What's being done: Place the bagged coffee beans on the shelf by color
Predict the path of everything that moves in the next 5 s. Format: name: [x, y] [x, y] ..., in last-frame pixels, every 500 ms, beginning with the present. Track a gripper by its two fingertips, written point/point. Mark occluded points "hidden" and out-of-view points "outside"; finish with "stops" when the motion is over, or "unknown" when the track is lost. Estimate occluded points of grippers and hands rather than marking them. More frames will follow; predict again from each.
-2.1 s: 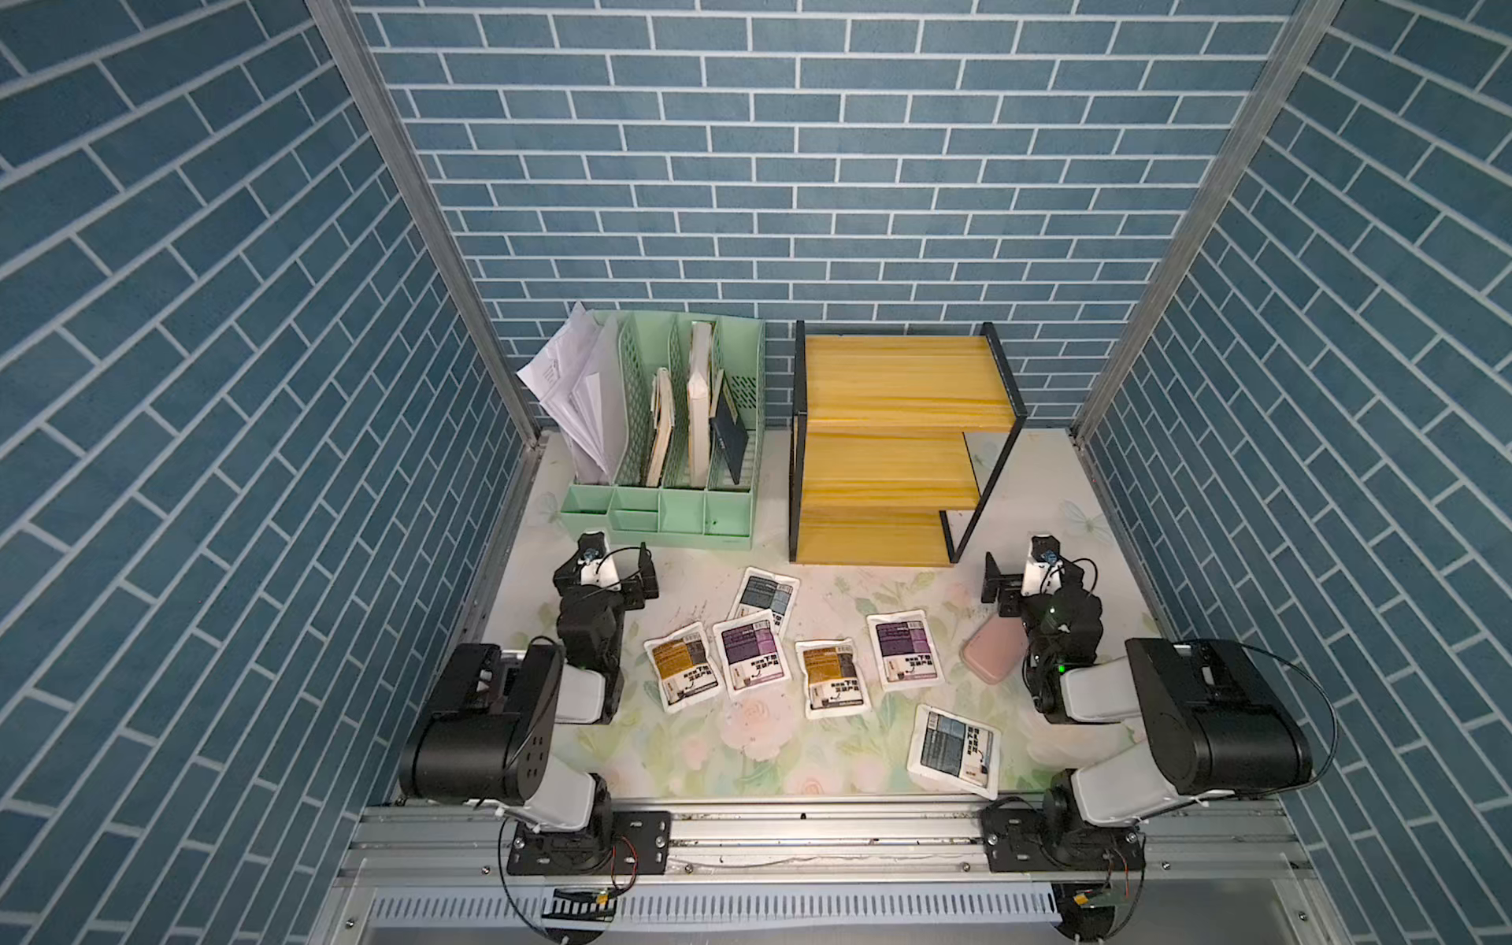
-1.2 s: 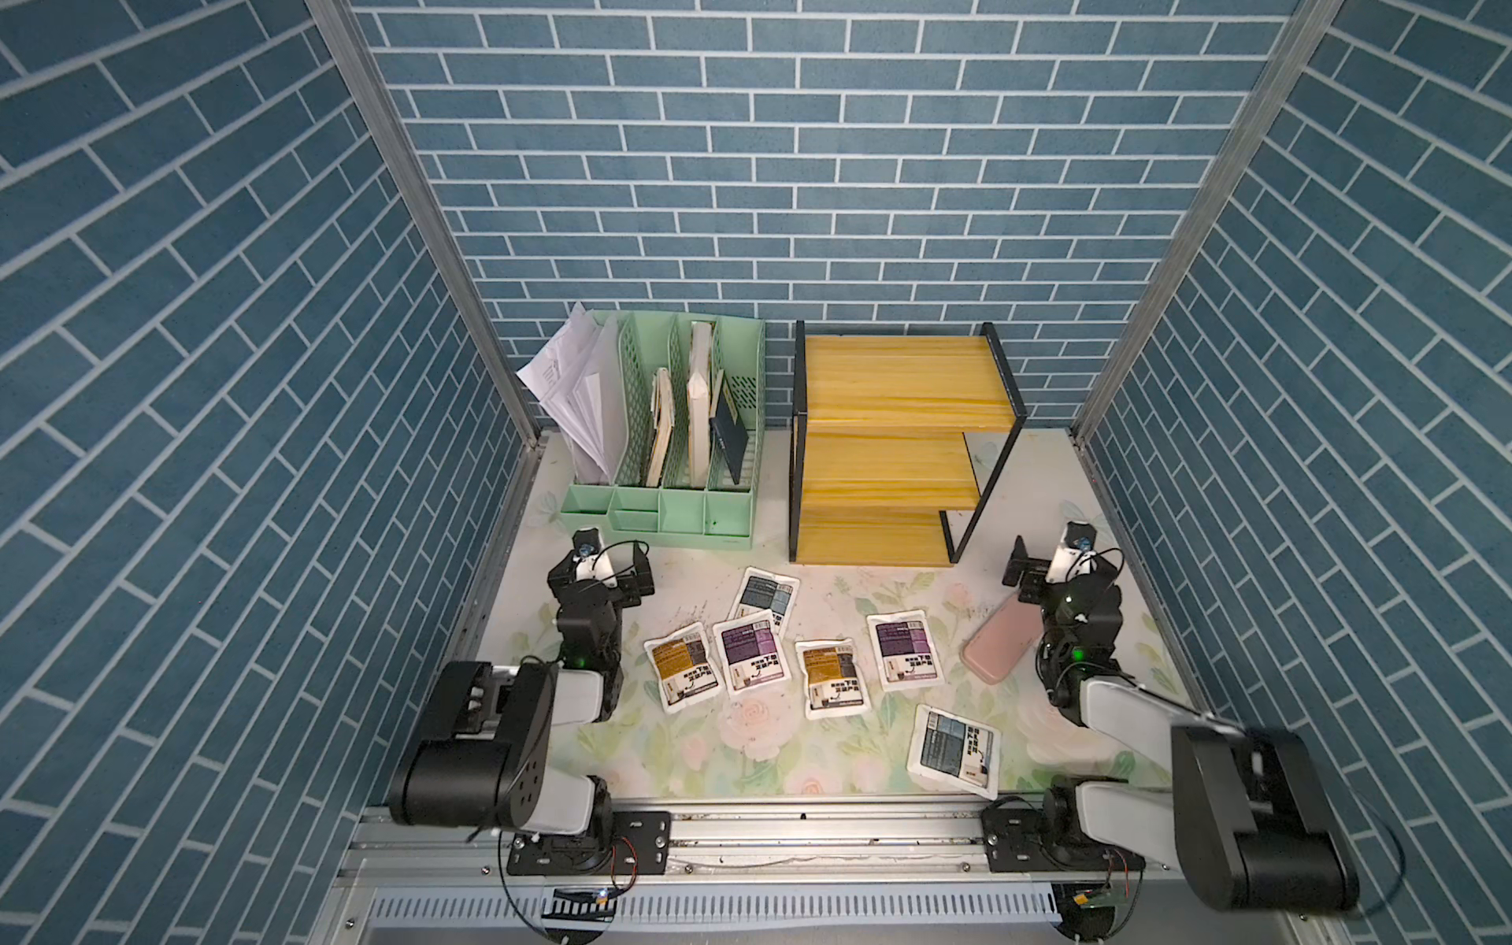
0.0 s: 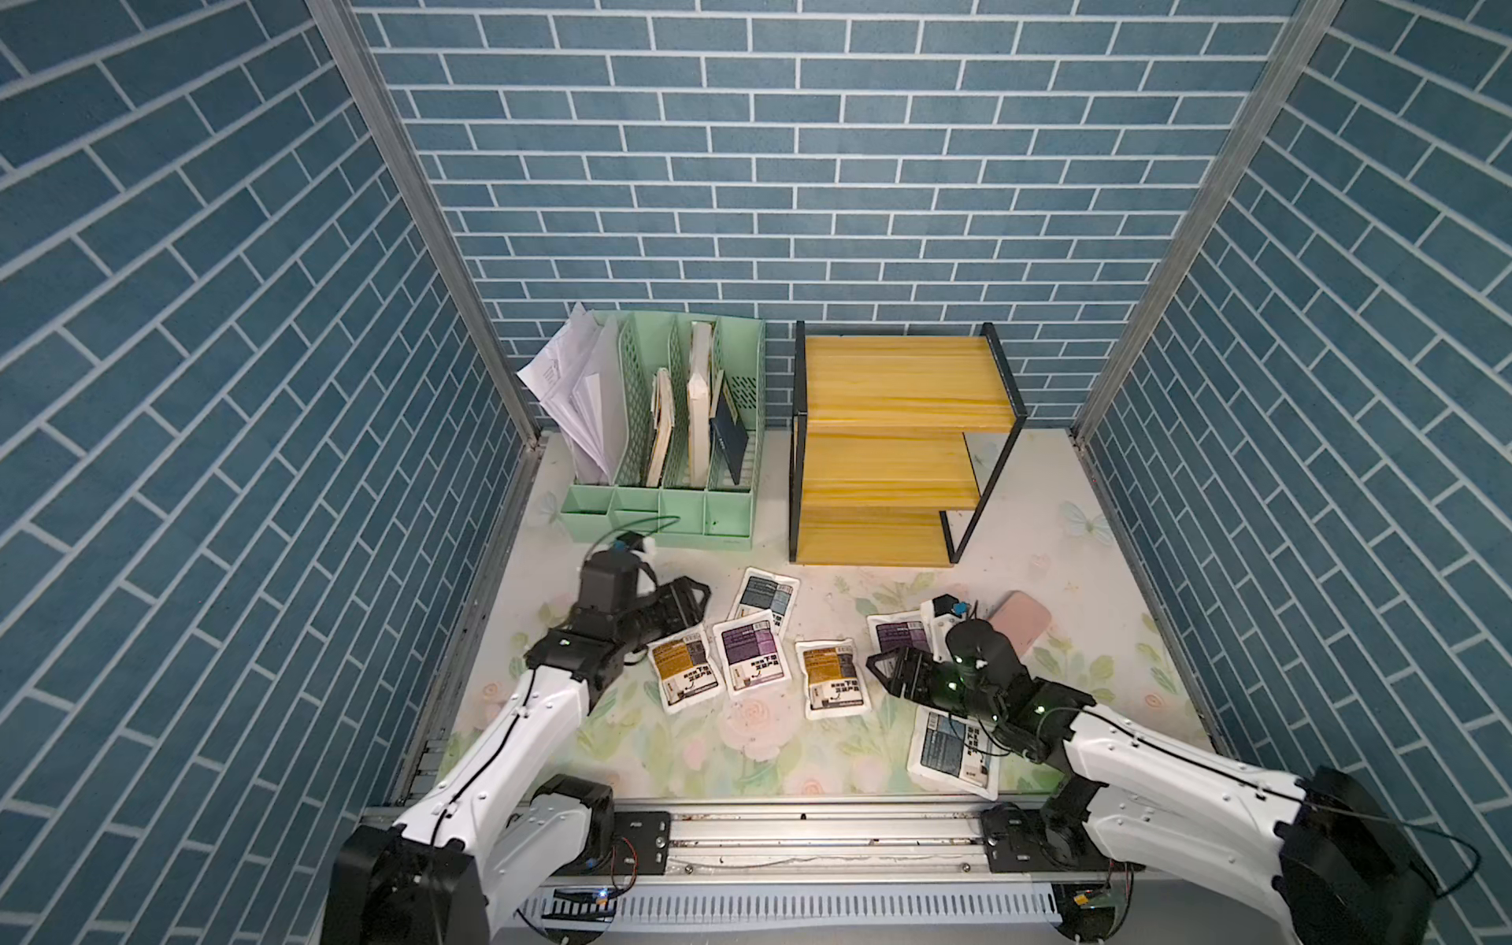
yellow-label coffee bag: [829, 676] [829, 676] [829, 676] [831, 672] [838, 663] [847, 576] [855, 412] [856, 356] [839, 362] stops
robot's left gripper: [678, 603]/[709, 592] [799, 717]/[821, 714] [796, 702]/[811, 695] [812, 695]/[817, 692] [808, 693]/[823, 685] [735, 571]/[759, 558] [739, 466]/[764, 480] [718, 446]/[766, 485] [713, 447]/[764, 489] stops
robot's right gripper: [870, 660]/[898, 670] [867, 706]/[885, 714] [856, 697]/[871, 709] [851, 689]/[860, 701] [853, 679]/[854, 679] [867, 601]/[867, 601] [881, 392]/[881, 392] [865, 375]/[866, 375] [848, 368]/[861, 377] [857, 363]/[882, 378] [853, 376]/[881, 389]

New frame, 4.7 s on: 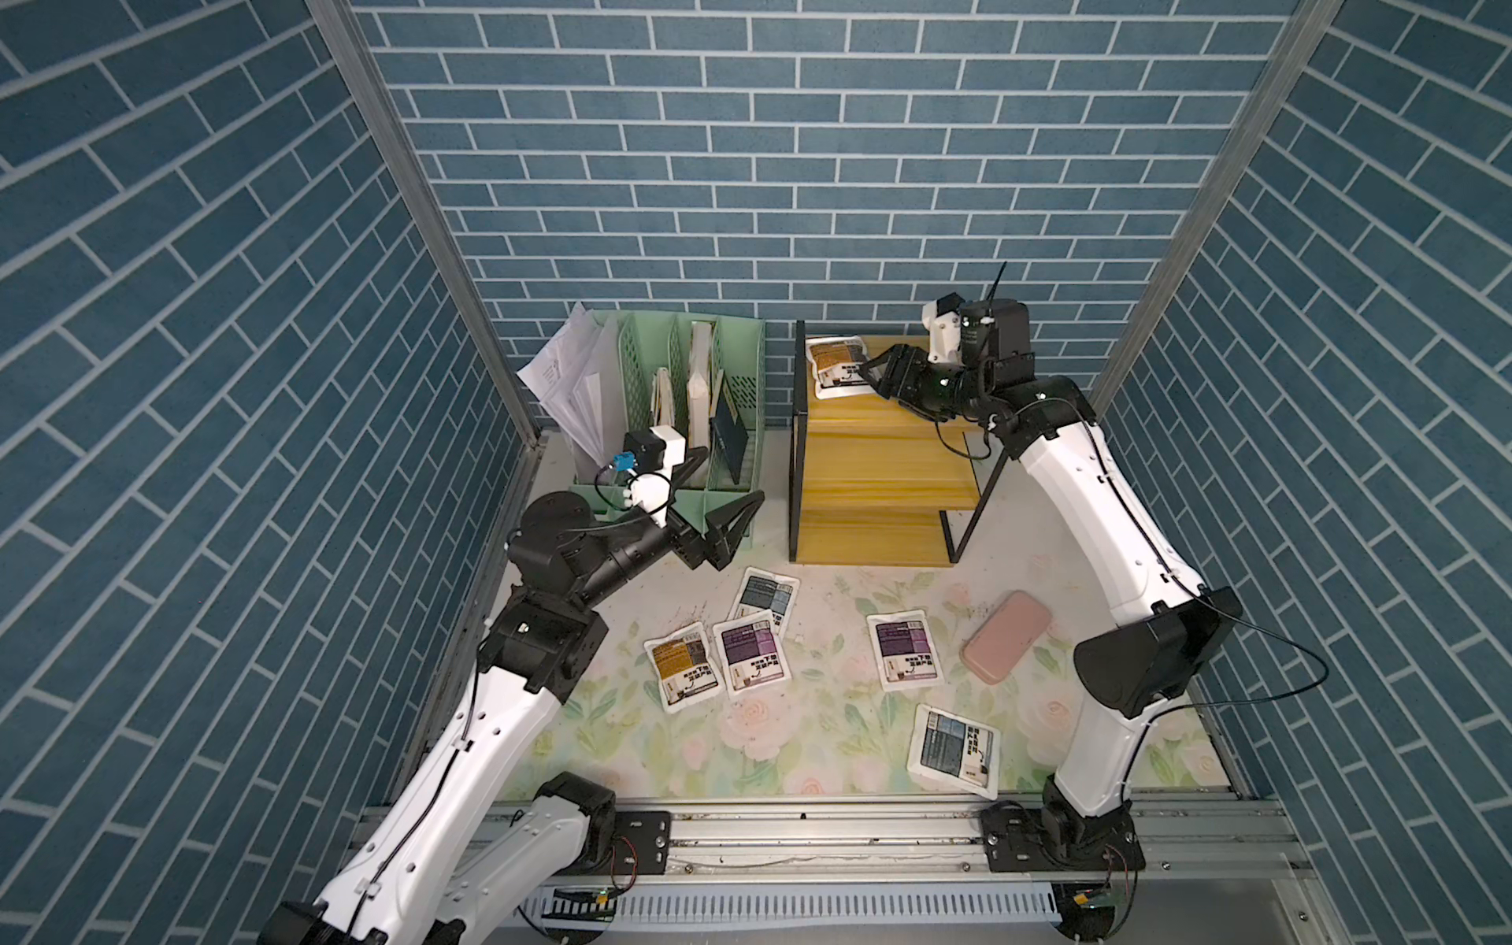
yellow-label coffee bag: [683, 666] [683, 666] [683, 666] [683, 666] [683, 666] [683, 666] [680, 666] [685, 655] [710, 593] [786, 488] [939, 370]
robot's left gripper: [707, 450]/[760, 493] [703, 451]/[757, 494] [682, 475]/[737, 495] [615, 669]/[650, 632] [637, 688]/[649, 672] [642, 682]/[652, 668] [641, 681]/[651, 668] [630, 682]/[647, 658] [605, 638]/[628, 611] [619, 564]/[654, 545] [740, 500]/[775, 538]
robot's right gripper: [859, 371]/[886, 385] [849, 378]/[877, 390] [905, 431]/[945, 441] [791, 670]/[820, 674] [712, 665]/[730, 662] [705, 660]/[716, 658] [702, 659]/[712, 658] [707, 655]/[708, 655] [711, 620]/[712, 620] [801, 459]/[801, 459] [965, 372]/[966, 372]

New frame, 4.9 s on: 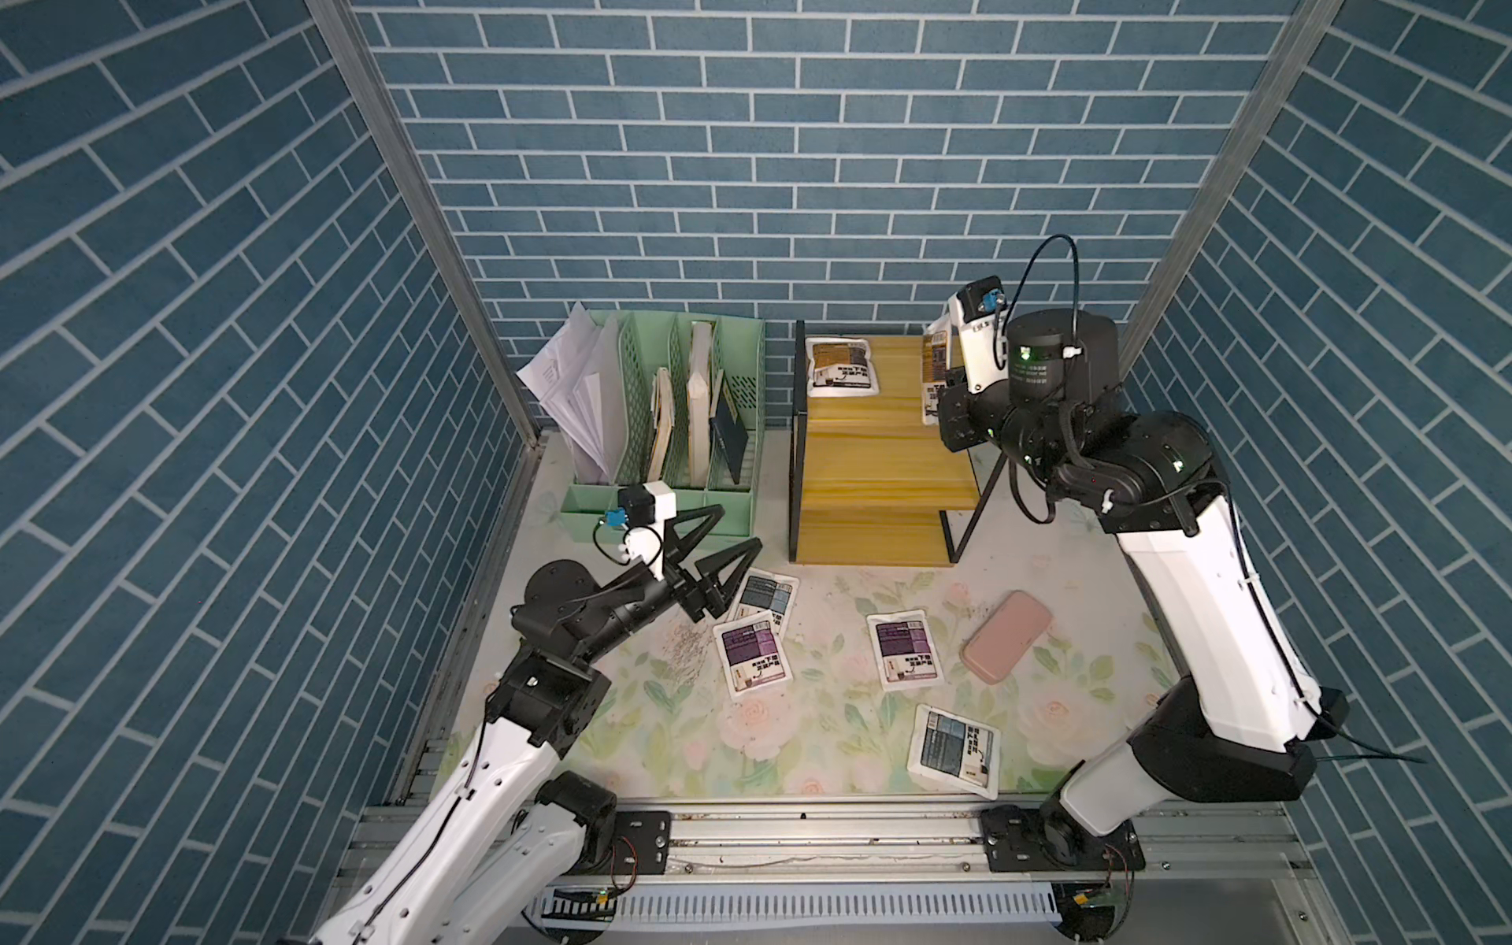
robot's left gripper: [723, 509]/[759, 541] [744, 484]/[782, 528] [741, 490]/[779, 534] [735, 496]/[775, 540] [729, 496]/[771, 538] [721, 497]/[764, 538] [720, 498]/[764, 538] [721, 500]/[764, 540] [720, 502]/[764, 537] [697, 552]/[734, 550] [696, 663]/[717, 651]
robot's right gripper: [949, 375]/[950, 375] [971, 360]/[971, 360] [952, 359]/[953, 359] [957, 350]/[966, 347] [878, 360]/[926, 348] [872, 384]/[924, 372] [886, 383]/[939, 372] [900, 384]/[953, 374] [881, 398]/[948, 383] [927, 597]/[963, 597] [825, 680]/[845, 683]

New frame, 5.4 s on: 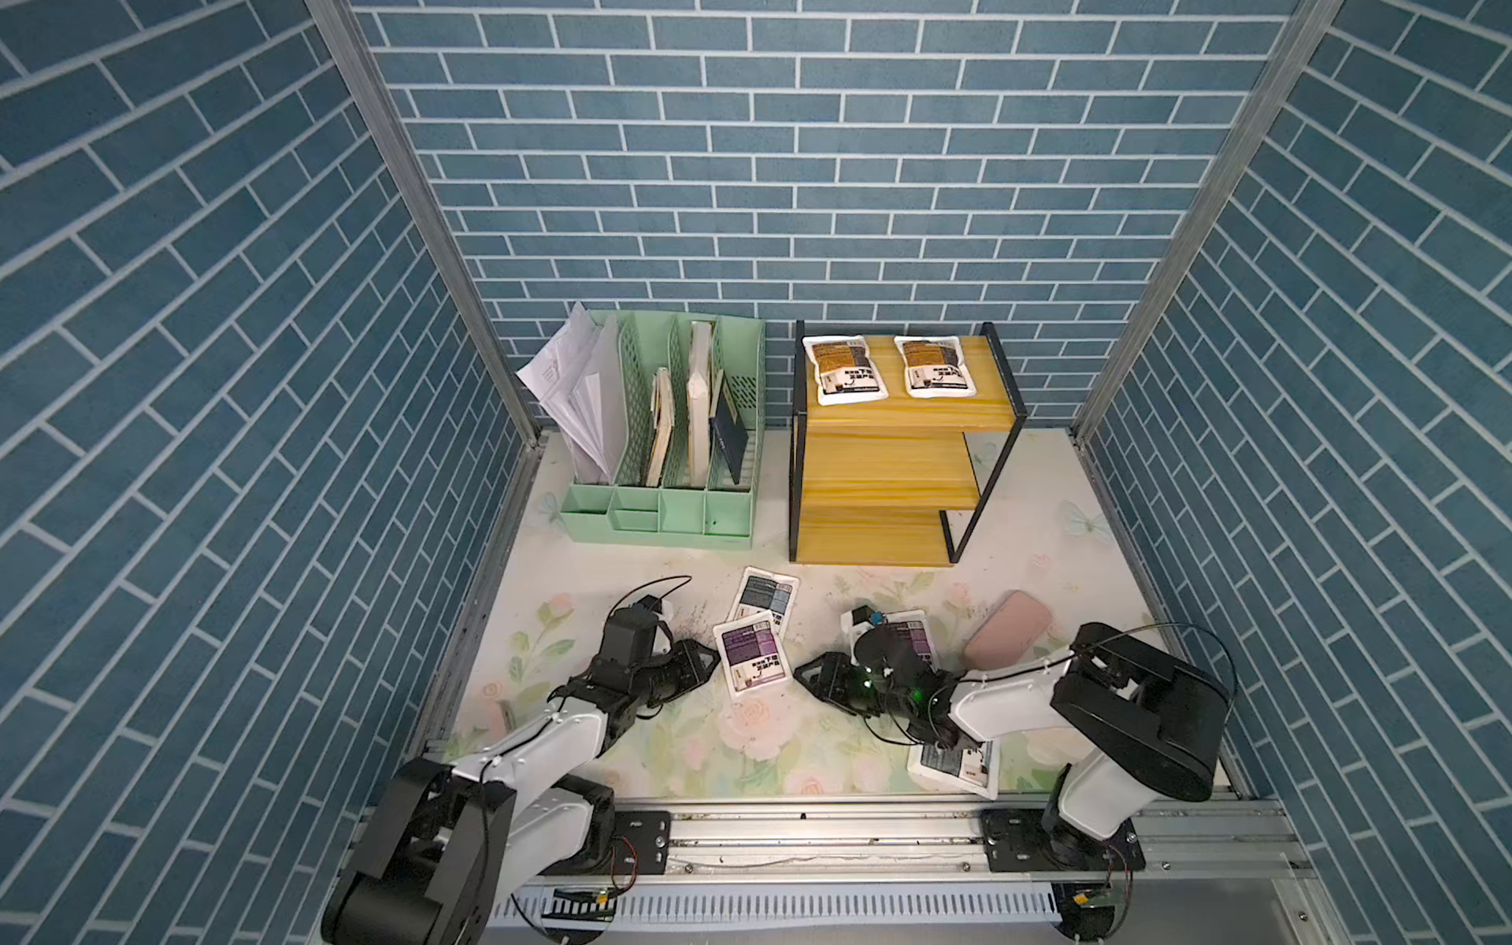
purple-label coffee bag: [749, 652] [749, 652] [749, 652] [750, 647] [757, 641] [818, 588] [852, 520] [847, 460] [833, 451] stops
robot's left gripper: [704, 665]/[719, 657] [719, 665]/[731, 660] [722, 664]/[733, 660] [720, 665]/[733, 660] [704, 647]/[732, 638] [681, 613]/[715, 603] [685, 600]/[719, 591] stops
robot's right gripper: [795, 675]/[810, 683] [779, 678]/[792, 695] [767, 656]/[776, 672] [769, 652]/[772, 658] [776, 649]/[778, 653] [828, 621]/[829, 623] [897, 507]/[897, 510] [864, 464]/[865, 467] [849, 444]/[850, 448] [842, 442]/[847, 458] [861, 449]/[871, 483]

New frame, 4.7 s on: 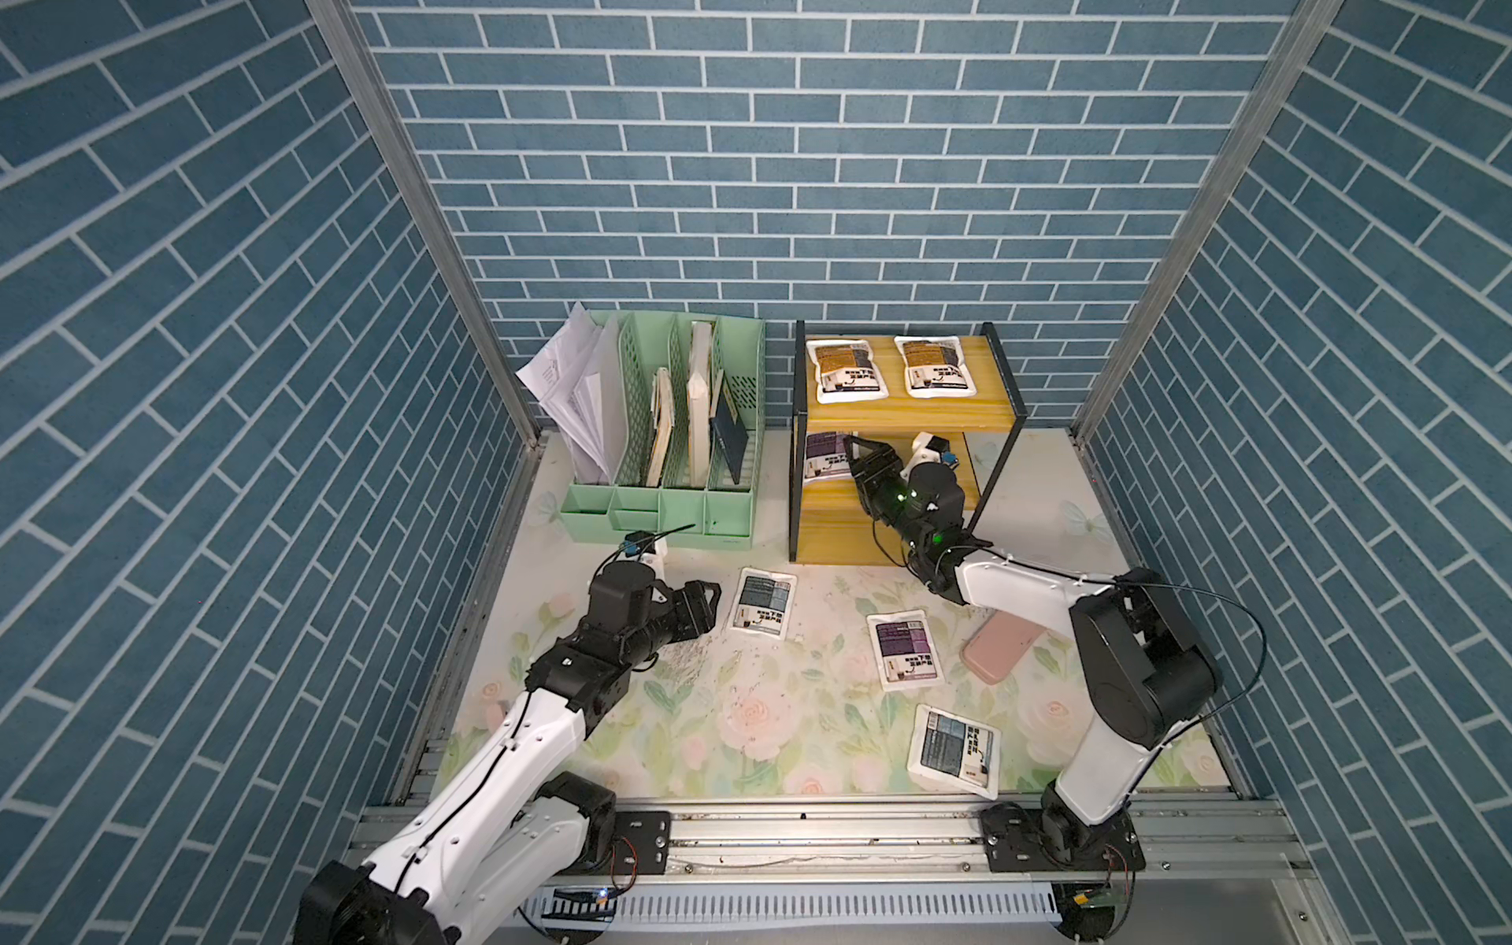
robot's left gripper: [685, 597]/[719, 589] [684, 596]/[719, 588] [703, 578]/[731, 573] [703, 567]/[731, 563] [701, 568]/[730, 564] [700, 568]/[730, 564] [729, 603]/[756, 600] [864, 641]/[888, 646] [883, 636]/[906, 641] stops
robot's right gripper: [847, 438]/[854, 463] [868, 462]/[876, 491] [866, 495]/[871, 507] [839, 486]/[842, 494] [840, 484]/[842, 488] [846, 477]/[850, 487] [924, 534]/[933, 555] [946, 675]/[964, 695] [937, 669]/[955, 694] [933, 659]/[941, 679] [939, 639]/[946, 666]

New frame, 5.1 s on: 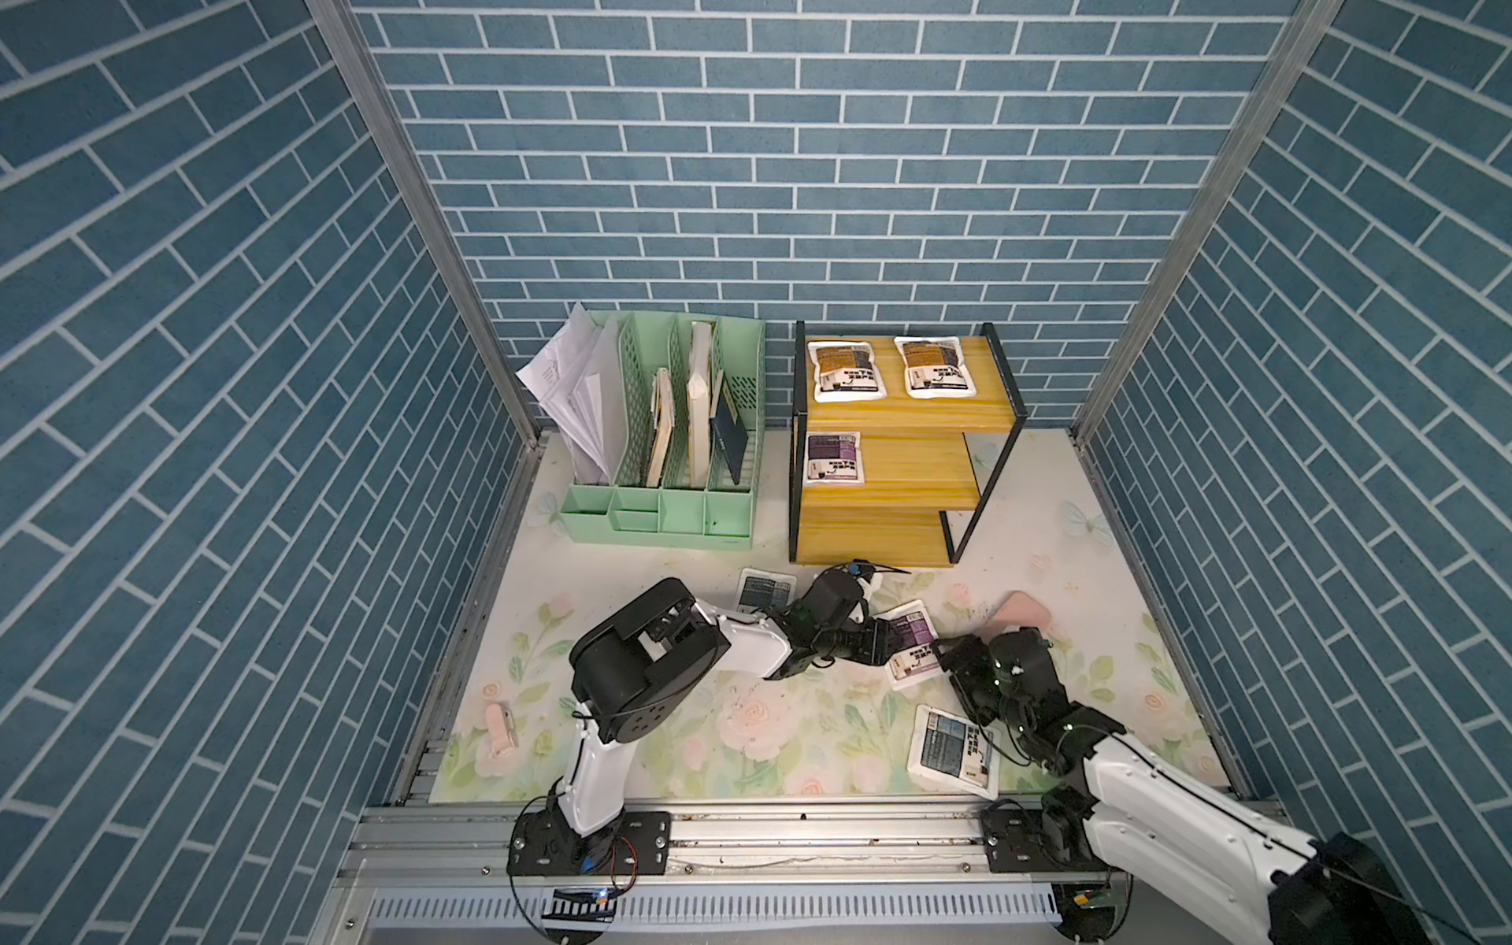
purple-label coffee bag: [907, 645] [907, 643] [907, 638] [911, 611] [918, 574] [909, 504] [907, 482] [906, 469] [905, 455] stops
robot's left gripper: [879, 636]/[902, 641] [879, 636]/[902, 641] [879, 636]/[902, 641] [869, 632]/[899, 639] [779, 545]/[818, 548] [679, 527]/[721, 522] [676, 537]/[718, 532] stops
robot's right gripper: [933, 643]/[951, 676] [924, 645]/[937, 669] [924, 654]/[927, 662] [926, 646]/[927, 648] [935, 603]/[935, 604] [922, 517]/[922, 518] [920, 470]/[920, 471] [915, 464]/[916, 466] [915, 459]/[919, 470] [923, 455]/[935, 487] [935, 465]/[946, 491]

